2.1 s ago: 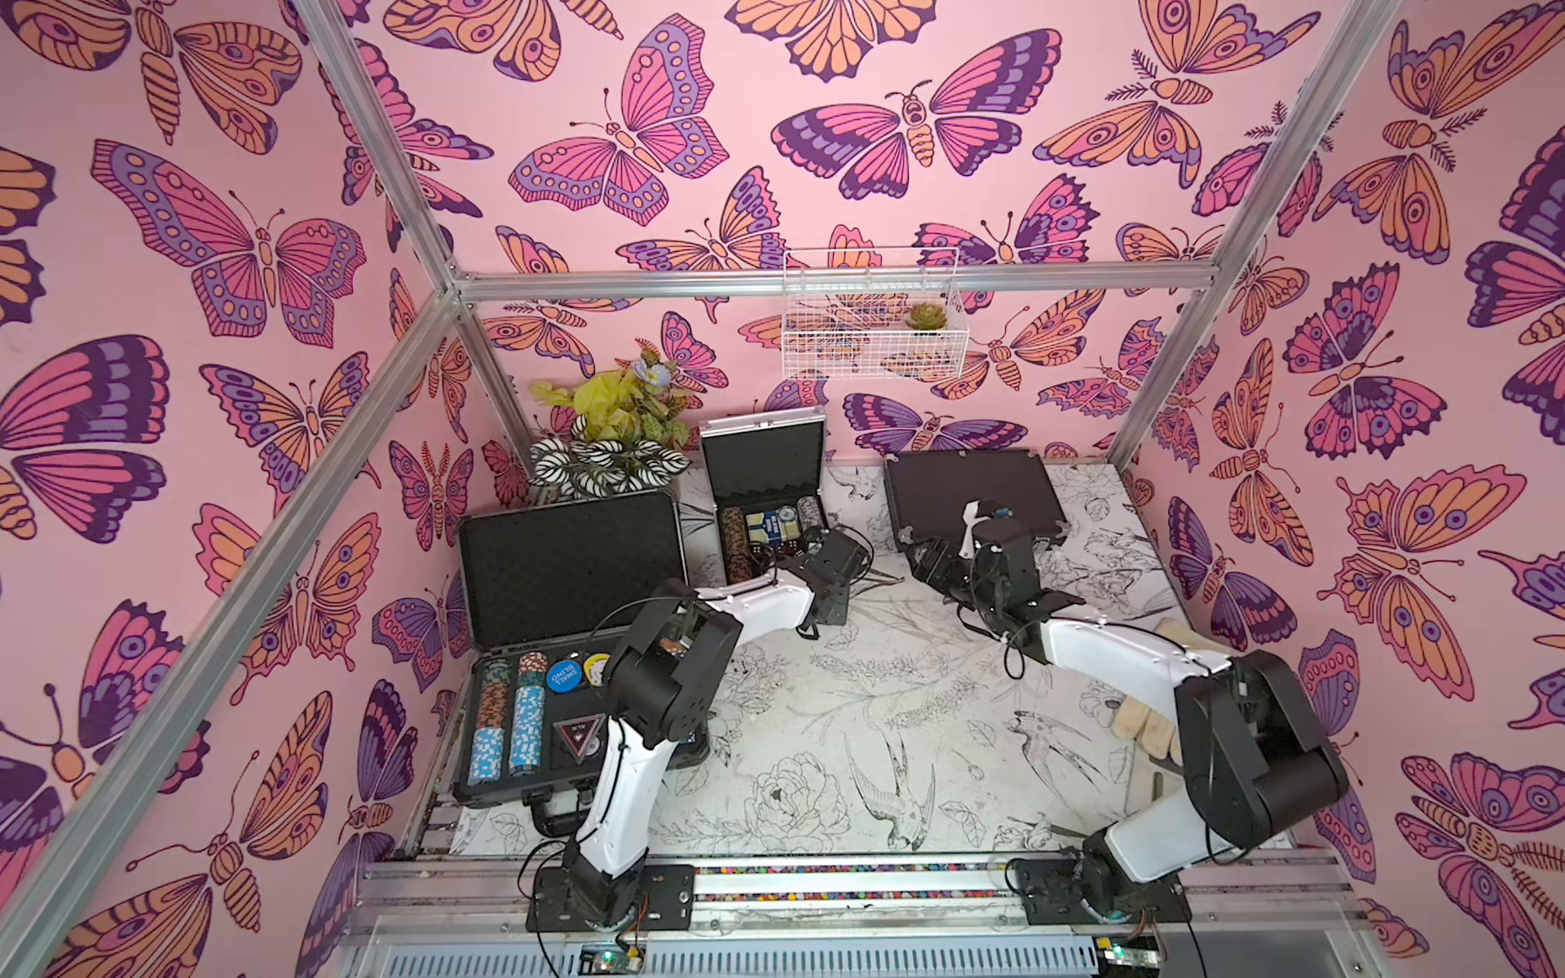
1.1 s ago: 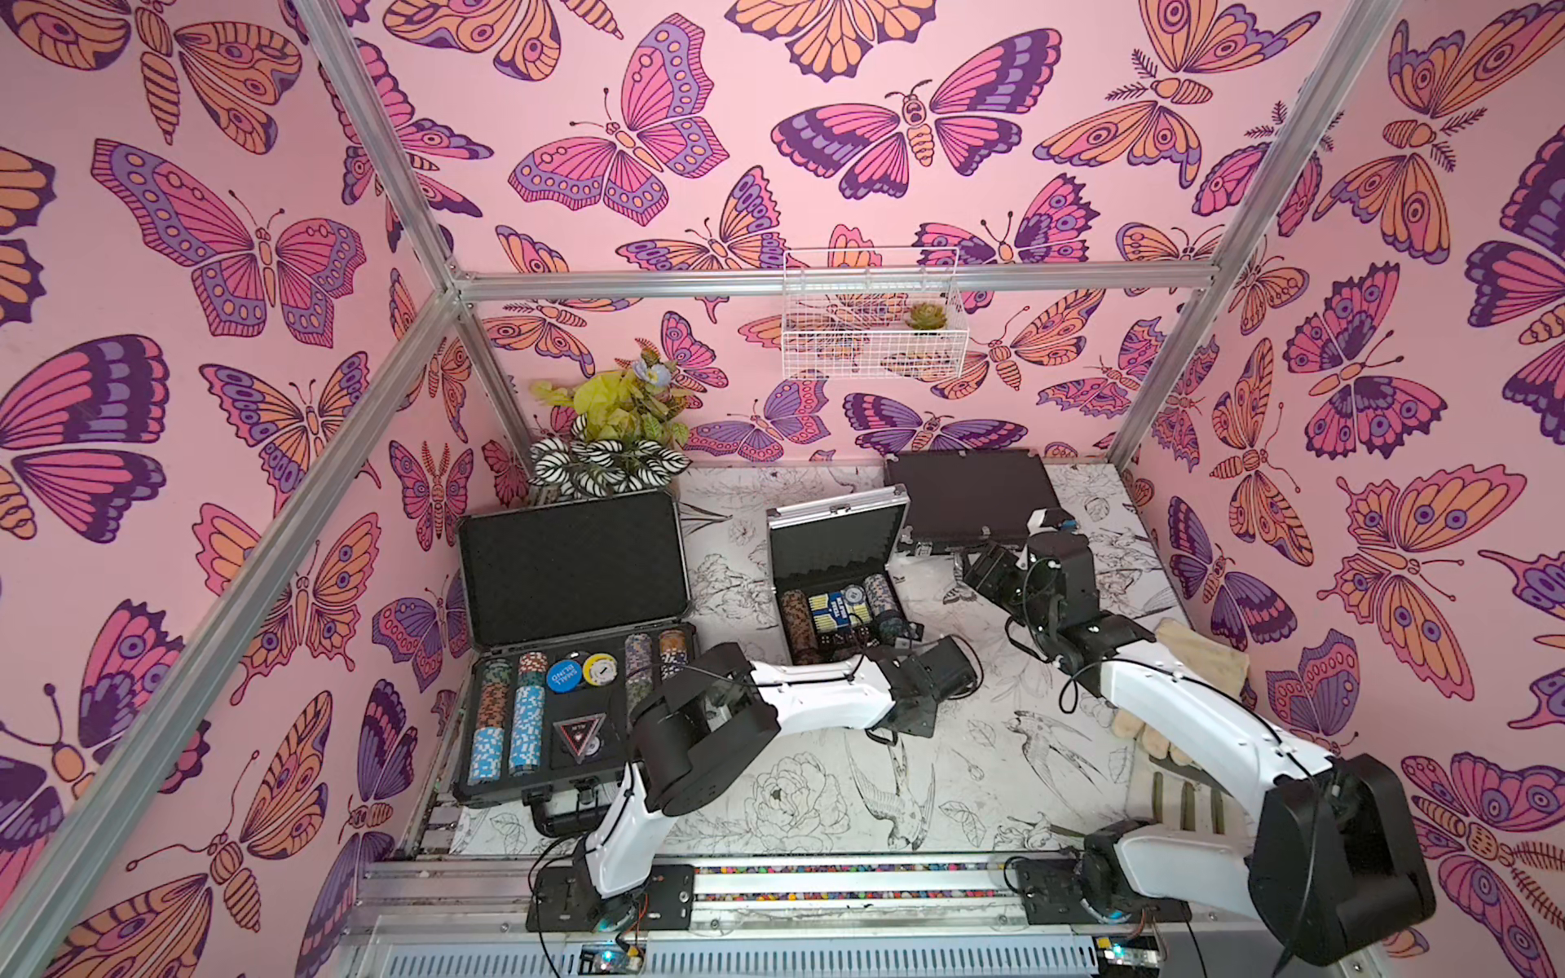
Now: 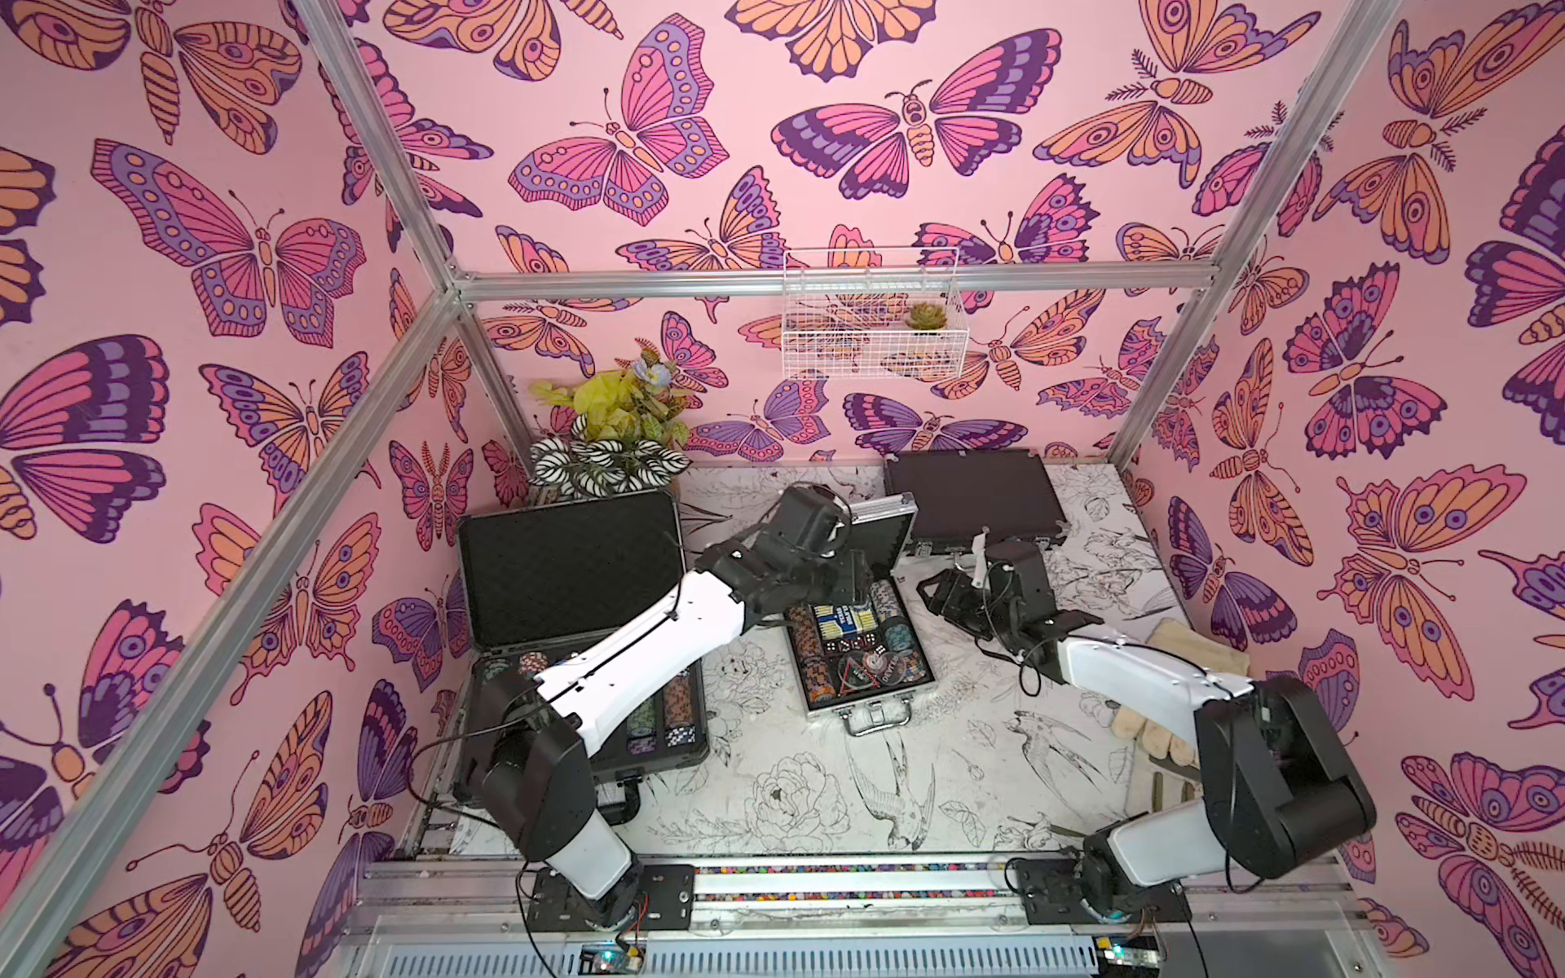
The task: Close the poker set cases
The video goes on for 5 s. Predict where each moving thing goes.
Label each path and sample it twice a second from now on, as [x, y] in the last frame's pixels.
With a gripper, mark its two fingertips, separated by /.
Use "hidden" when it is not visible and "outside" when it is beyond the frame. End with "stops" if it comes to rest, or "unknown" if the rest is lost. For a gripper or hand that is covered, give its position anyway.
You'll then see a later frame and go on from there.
small silver poker case: [853, 609] [853, 609] [853, 609] [857, 619] [860, 628] stops
robot's left gripper: [836, 580]/[873, 579] [781, 519]/[816, 512] [776, 495]/[809, 491] [781, 531]/[812, 529] [779, 550]/[809, 549] [769, 551]/[802, 549] [769, 551]/[801, 549] [776, 566]/[807, 565] [807, 613]/[836, 614] [820, 638]/[846, 641] [821, 634]/[846, 636]
robot's right gripper: [919, 586]/[943, 600] [898, 565]/[909, 573] [882, 555]/[889, 560] [880, 553]/[883, 556] [890, 571]/[894, 574] [899, 609]/[903, 612] [920, 639]/[925, 642] [934, 662]/[942, 665] [939, 669]/[948, 671] [939, 663]/[957, 667] [905, 677]/[931, 679]

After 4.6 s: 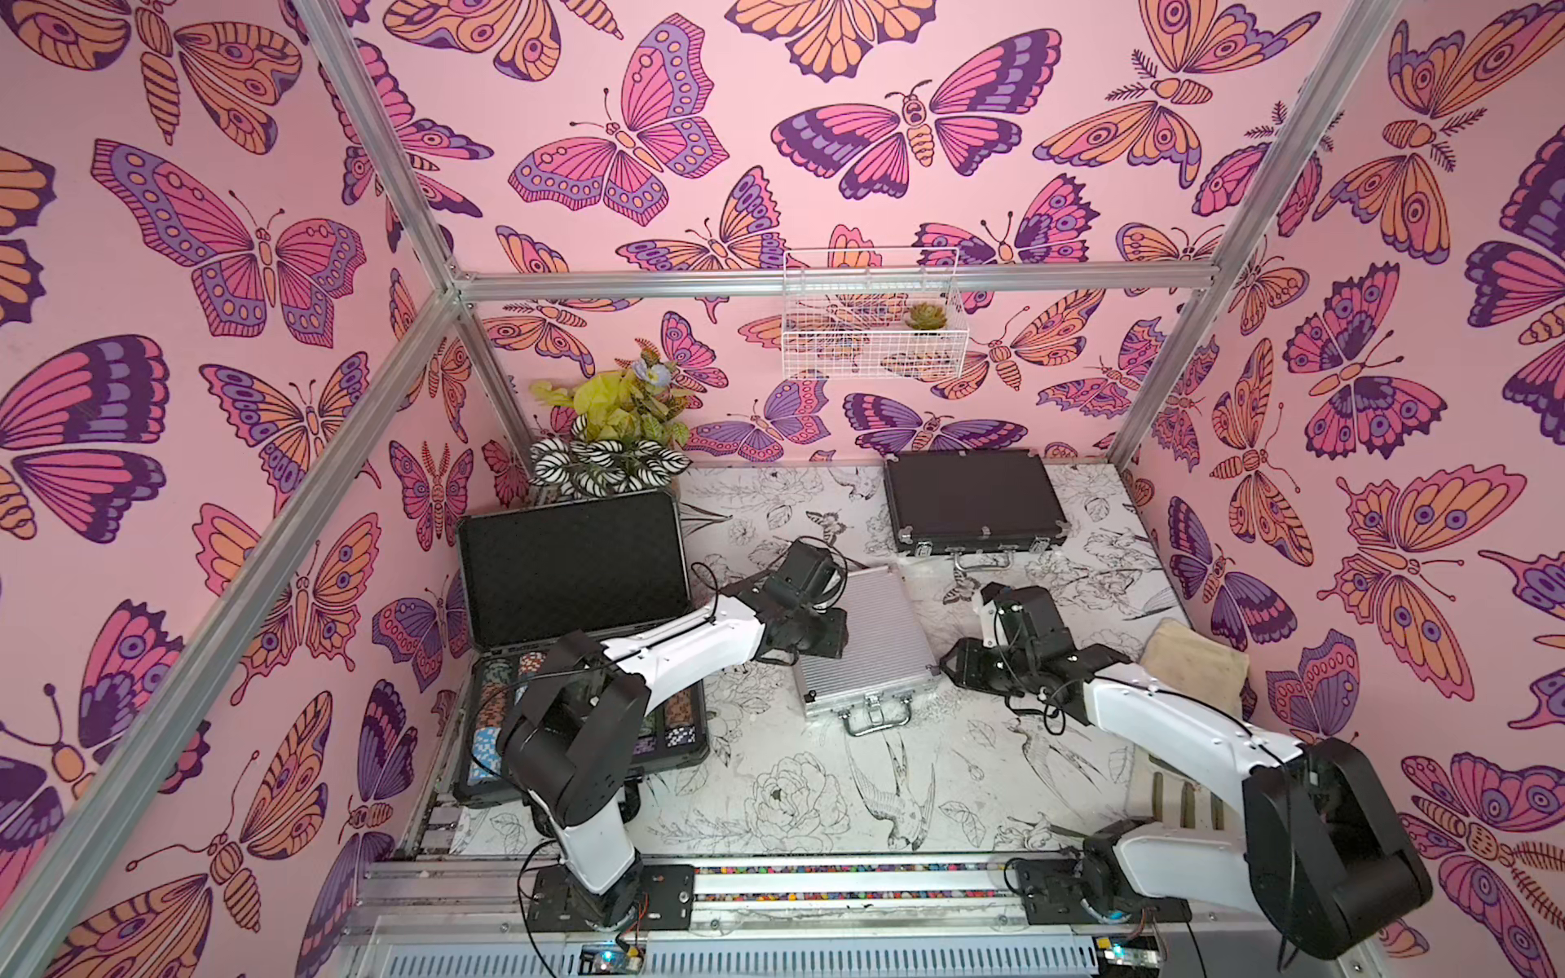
robot's right gripper: [938, 663]/[958, 668] [895, 683]/[921, 683] [860, 708]/[889, 707] [851, 713]/[883, 712] [848, 712]/[878, 715] [853, 708]/[882, 716] [844, 704]/[872, 713] [852, 699]/[873, 715] [863, 683]/[880, 702] [869, 691]/[891, 709] [855, 698]/[880, 713]

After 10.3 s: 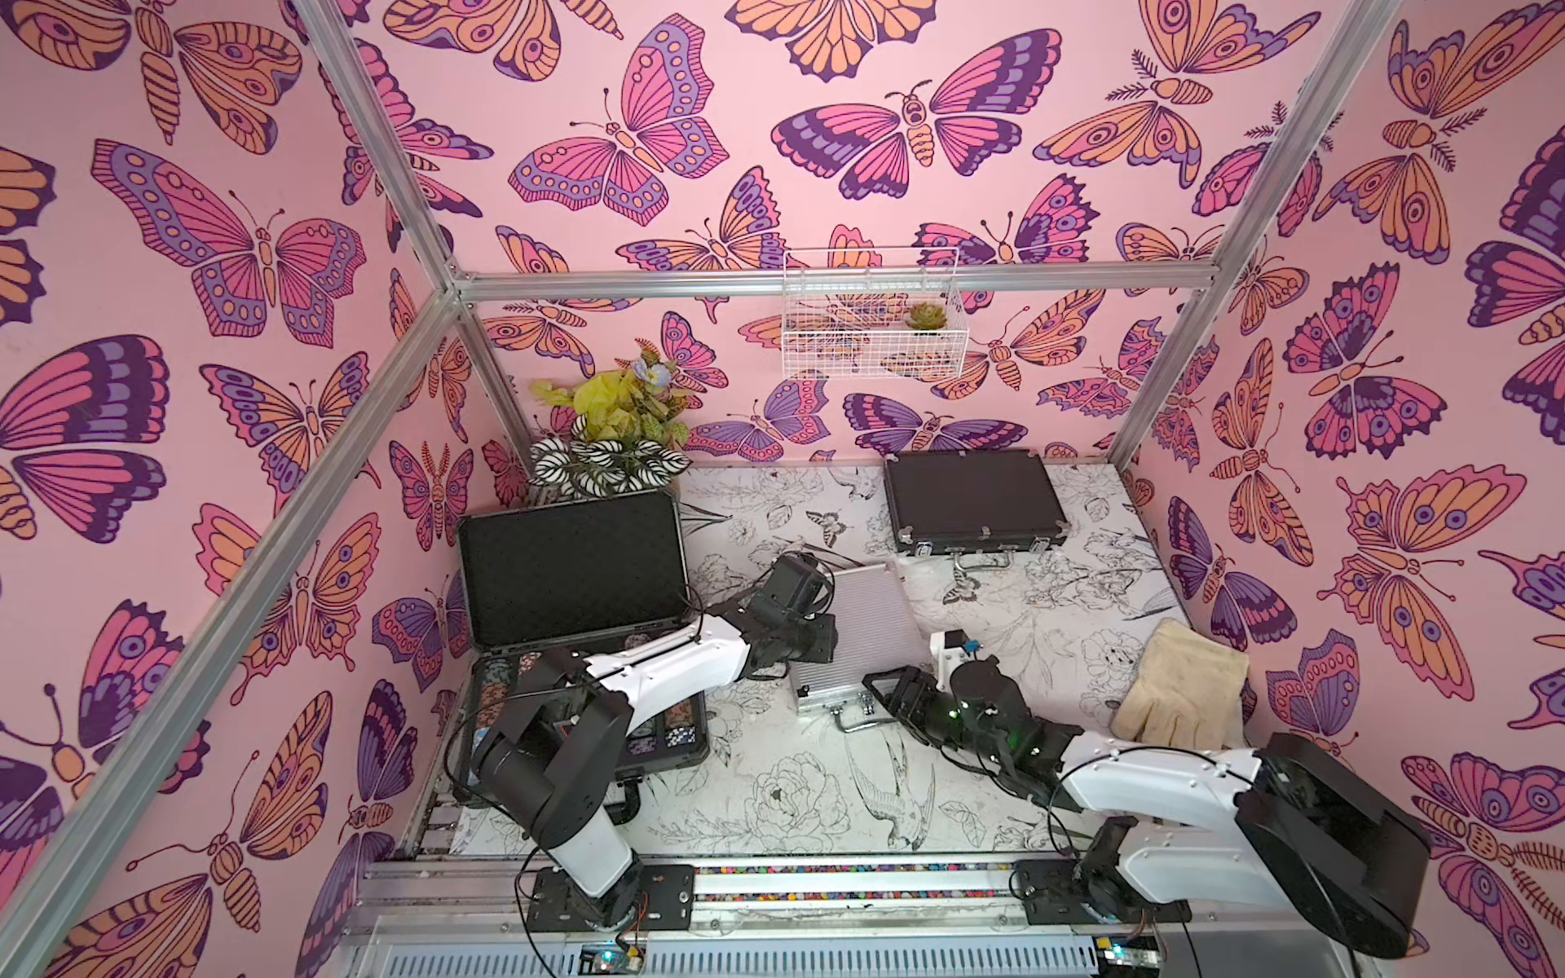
small silver poker case: [858, 638] [858, 638] [858, 638] [858, 638] [857, 637] [855, 636] [853, 636] [853, 636] [851, 634] [841, 624] [833, 613]
robot's left gripper: [812, 638]/[837, 640] [811, 639]/[836, 640] [810, 640]/[835, 642] [809, 642]/[834, 643] [809, 643]/[833, 644] [806, 645]/[830, 646] [795, 652]/[826, 654] [773, 679]/[806, 681] [778, 676]/[811, 676] [777, 653]/[805, 650] [765, 639]/[797, 639]
robot's right gripper: [864, 680]/[882, 699] [847, 692]/[871, 712] [844, 678]/[867, 705] [844, 680]/[868, 710] [843, 679]/[867, 709] [839, 673]/[861, 703] [846, 664]/[877, 685] [911, 656]/[953, 670] [886, 657]/[924, 665] [876, 641]/[907, 652] [871, 633]/[902, 647]

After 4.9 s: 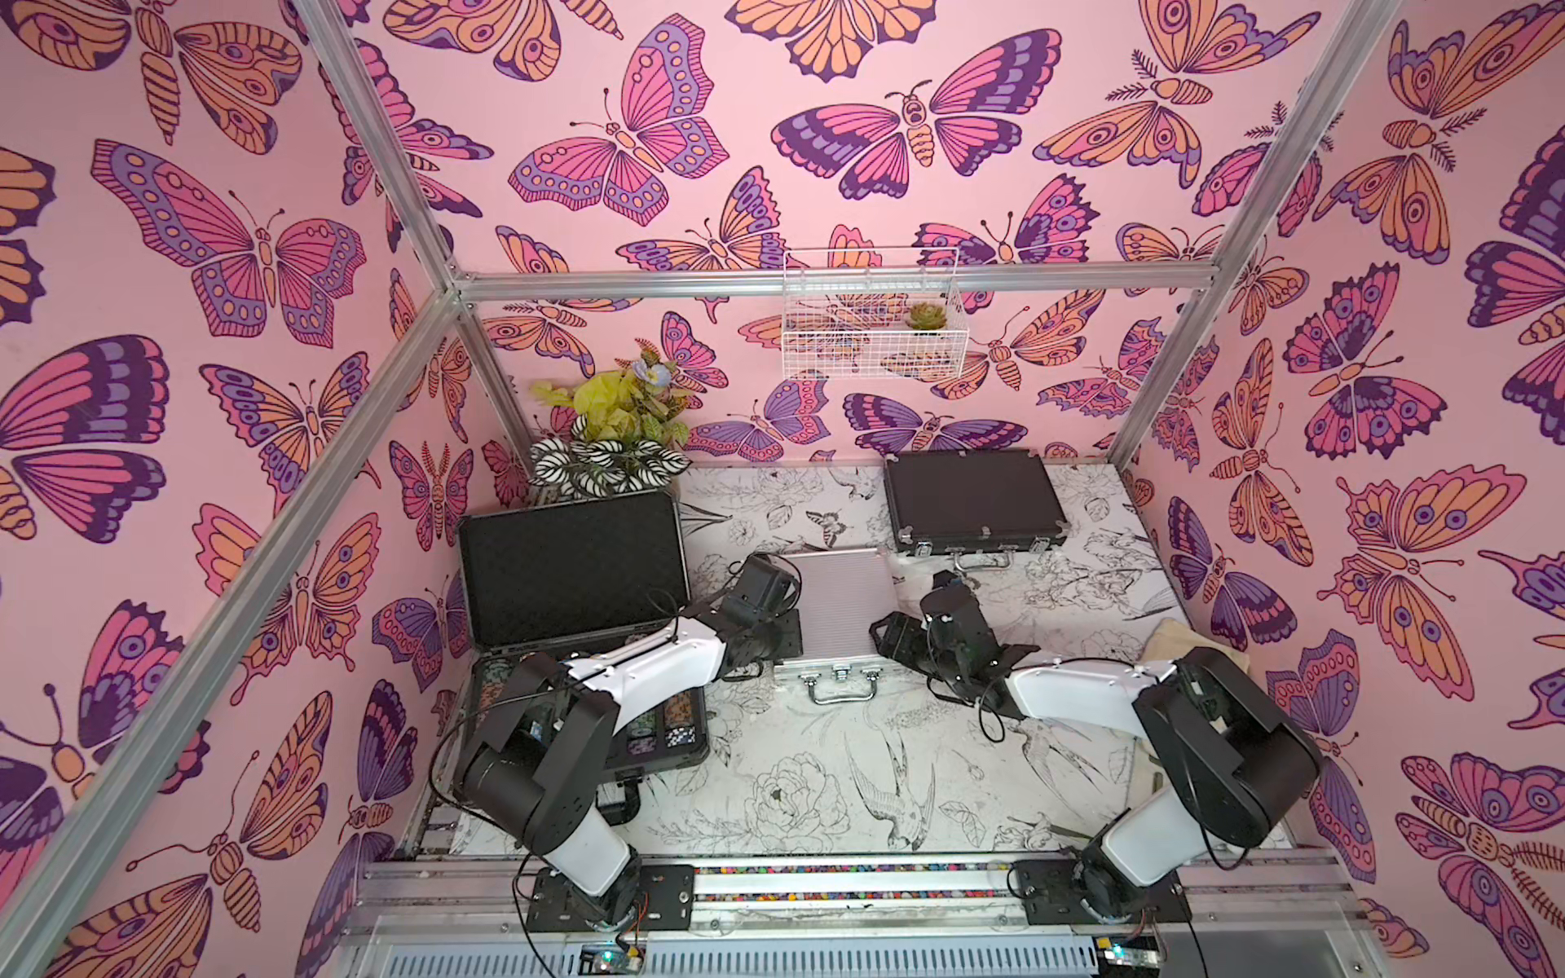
small silver poker case: [834, 614] [831, 611] [831, 611] [831, 604] [829, 572] [829, 535] [826, 509] stops
robot's left gripper: [771, 638]/[800, 634] [804, 640]/[835, 668] [796, 645]/[811, 682] [792, 630]/[804, 663] [793, 601]/[809, 630] [796, 563]/[813, 589] [795, 533]/[811, 557] [792, 520]/[809, 545] [778, 521]/[807, 543] [720, 593]/[748, 594] [690, 630]/[713, 627]
robot's right gripper: [870, 630]/[900, 643] [891, 629]/[924, 643] [908, 636]/[941, 650] [919, 634]/[952, 649] [921, 637]/[954, 651] [921, 641]/[954, 656] [919, 645]/[953, 659] [917, 647]/[951, 661] [915, 649]/[948, 662] [907, 646]/[938, 658] [883, 660]/[914, 670]

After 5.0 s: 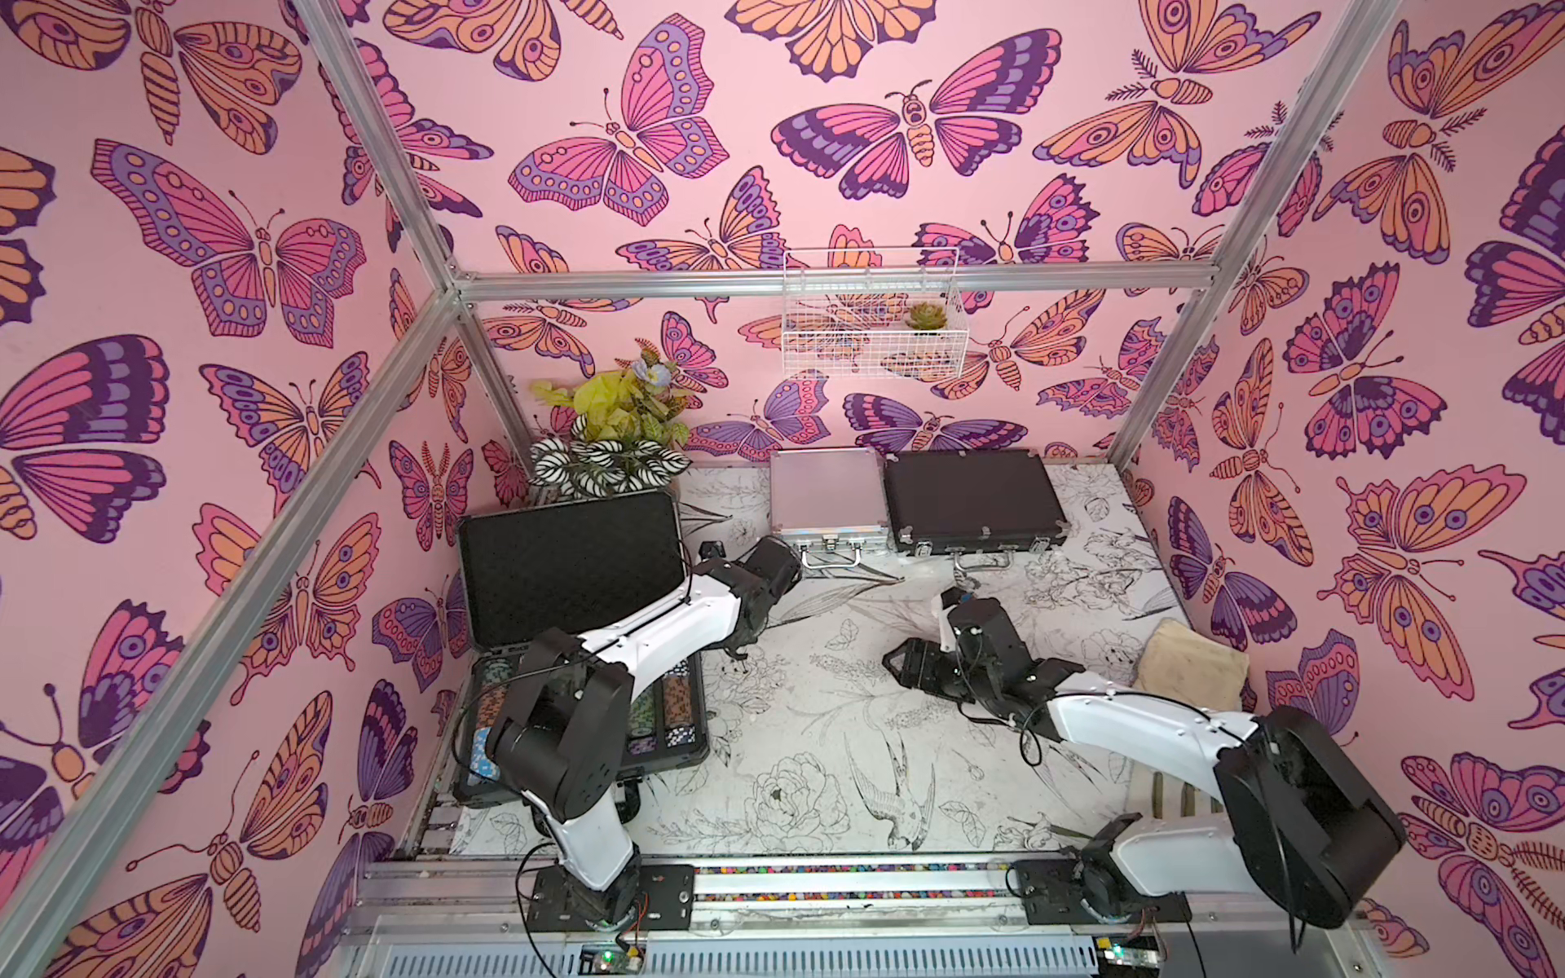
large black poker case: [580, 648] [580, 648] [580, 648] [610, 647] [641, 645] [706, 637] [754, 621] stops
robot's left gripper: [690, 630]/[713, 627] [676, 605]/[698, 602] [683, 586]/[694, 585] [694, 590]/[700, 589] [756, 609]/[761, 608] [818, 593]/[824, 592] [858, 574]/[866, 571] [853, 570]/[883, 567] [714, 577]/[739, 575] [635, 603]/[658, 596] [642, 590]/[661, 583]
robot's right gripper: [883, 660]/[914, 670] [880, 657]/[910, 667] [877, 662]/[907, 672] [875, 664]/[905, 674] [876, 663]/[906, 673] [899, 661]/[931, 672] [910, 667]/[943, 677] [910, 671]/[944, 681] [905, 674]/[939, 683] [896, 674]/[928, 683] [888, 676]/[921, 683]

